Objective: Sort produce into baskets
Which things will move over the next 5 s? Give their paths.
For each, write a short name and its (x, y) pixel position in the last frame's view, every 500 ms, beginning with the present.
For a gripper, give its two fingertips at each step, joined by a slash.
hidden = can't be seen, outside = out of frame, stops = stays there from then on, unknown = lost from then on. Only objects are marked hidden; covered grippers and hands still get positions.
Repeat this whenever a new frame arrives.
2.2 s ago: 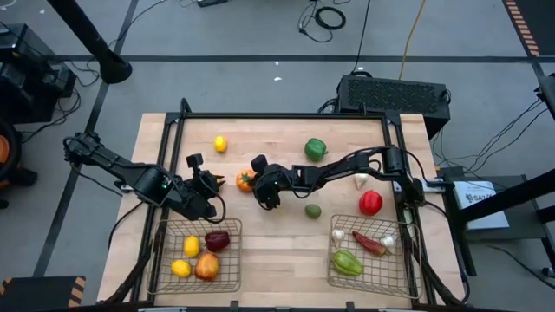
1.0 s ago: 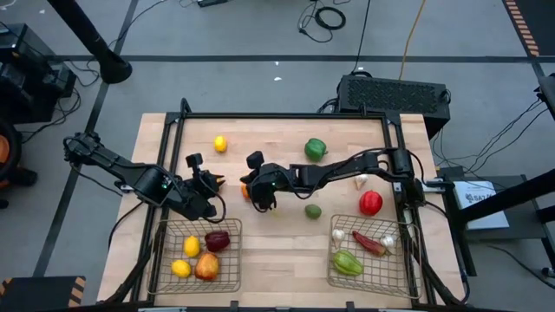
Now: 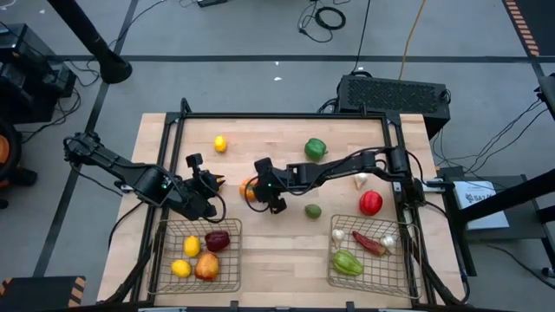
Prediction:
robot's right gripper: (257, 191)/(255, 186) (254, 190)/(254, 188) (249, 184)/(248, 179) (249, 184)/(248, 180) (251, 187)/(250, 182) (254, 193)/(253, 186) (248, 194)/(247, 187) (245, 190)/(243, 184) stops

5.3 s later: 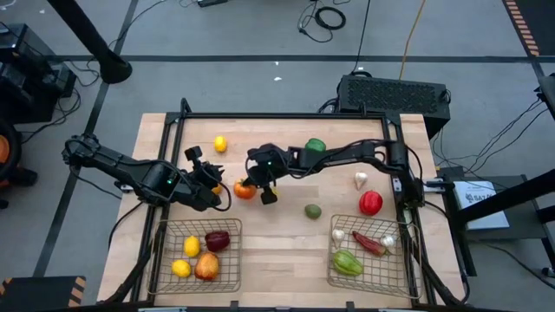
orange tomato: (245, 188) (242, 209) (235, 237) (219, 254) (219, 256) (226, 257) stops
robot's left gripper: (223, 166)/(224, 169) (215, 155)/(216, 158) (209, 145)/(211, 148) (208, 141)/(210, 144) (208, 142)/(210, 145) (210, 146)/(212, 149) (212, 151)/(214, 155) (216, 163)/(218, 167) (217, 163)/(219, 167) (217, 156)/(219, 160) (221, 149)/(222, 152)
robot's right gripper: (243, 184)/(243, 184) (242, 199)/(242, 199) (236, 232)/(236, 232) (221, 253)/(221, 253) (217, 255)/(217, 255) (223, 257)/(221, 252) (237, 239)/(235, 231) (279, 213)/(278, 205) (298, 186)/(298, 179) (310, 173)/(312, 166) (311, 161)/(315, 154)

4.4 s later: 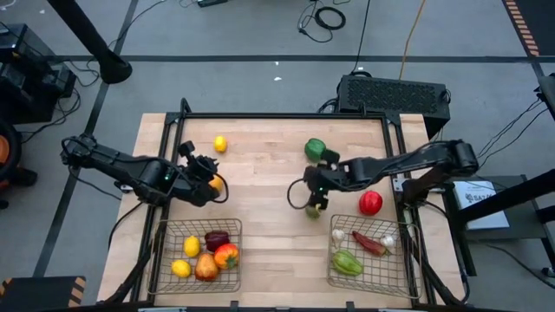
green bell pepper: (316, 149) (316, 149) (316, 149) (316, 149) (316, 149) (316, 149) (316, 149) (315, 149) (316, 148) (321, 150) (327, 161)
robot's left gripper: (217, 159)/(219, 163) (223, 149)/(225, 152) (225, 149)/(227, 152) (227, 153)/(228, 156) stops
robot's right gripper: (309, 182)/(311, 175) (314, 156)/(318, 149) (314, 161)/(318, 154) (327, 152)/(331, 145) (328, 154)/(331, 147) (326, 155)/(329, 147) (323, 154)/(326, 146) (322, 155)/(325, 148) (322, 152)/(323, 150) (322, 152)/(322, 152) (326, 169)/(326, 169)

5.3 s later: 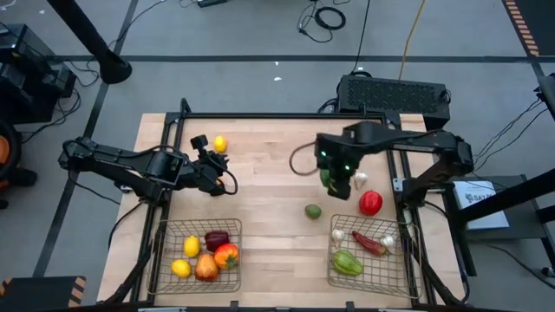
green bell pepper: (331, 176) (345, 221) (353, 248) stops
robot's left gripper: (227, 155)/(229, 159) (228, 159)/(230, 163) (229, 163)/(230, 167) (238, 162)/(239, 166) (228, 163)/(229, 167) (227, 157)/(228, 161) (232, 156)/(233, 160) stops
robot's right gripper: (334, 183)/(334, 182) (369, 225)/(369, 224) (364, 230)/(364, 230) (341, 200)/(342, 199) (349, 161)/(349, 161) (352, 167)/(359, 164) (350, 175)/(365, 171) (354, 180)/(368, 176) (352, 181)/(363, 177) (333, 188)/(342, 181) (350, 229)/(356, 220)

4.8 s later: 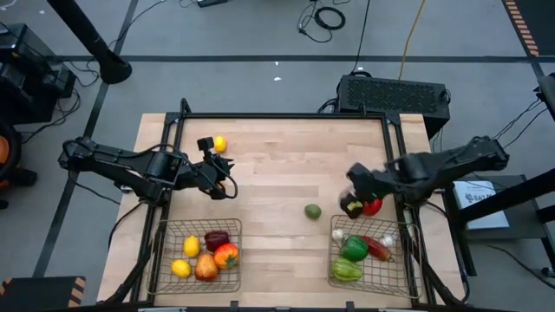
red bell pepper: (370, 203) (370, 203) (370, 203) (370, 203) (370, 203) (370, 203) (370, 203) (370, 203) (367, 204) (359, 208) (359, 207)
robot's left gripper: (233, 160)/(234, 163) (233, 160)/(234, 163) (237, 160)/(238, 163) (242, 168)/(243, 171) (244, 169)/(244, 173) (254, 167)/(255, 170) (249, 169)/(249, 173) stops
robot's right gripper: (340, 204)/(348, 196) (359, 260)/(365, 251) (363, 278)/(370, 266) (354, 258)/(364, 246) (335, 205)/(347, 194) (348, 167)/(359, 160) (371, 172)/(379, 166) (381, 194)/(389, 189) (375, 196)/(378, 194) (352, 194)/(353, 193) (381, 201)/(381, 201)

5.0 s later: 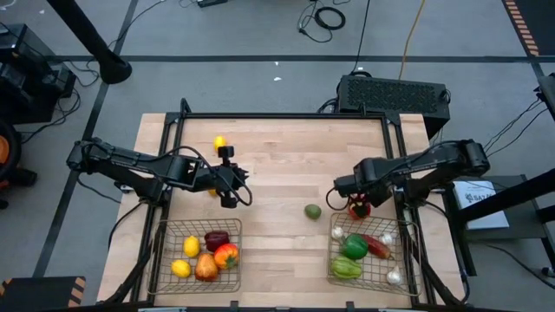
red bell pepper: (359, 207) (358, 207) (334, 198) (328, 196) (326, 195) (327, 195) (329, 196) (331, 197) (334, 197) stops
robot's right gripper: (381, 201)/(381, 201) (367, 205)/(367, 204) (341, 195)/(341, 195) (320, 185)/(321, 184) (307, 184)/(308, 182) (311, 192)/(315, 183) (312, 189)/(316, 181) (315, 191)/(317, 183) (324, 192)/(326, 184) (327, 192)/(329, 187) (329, 192)/(329, 192)

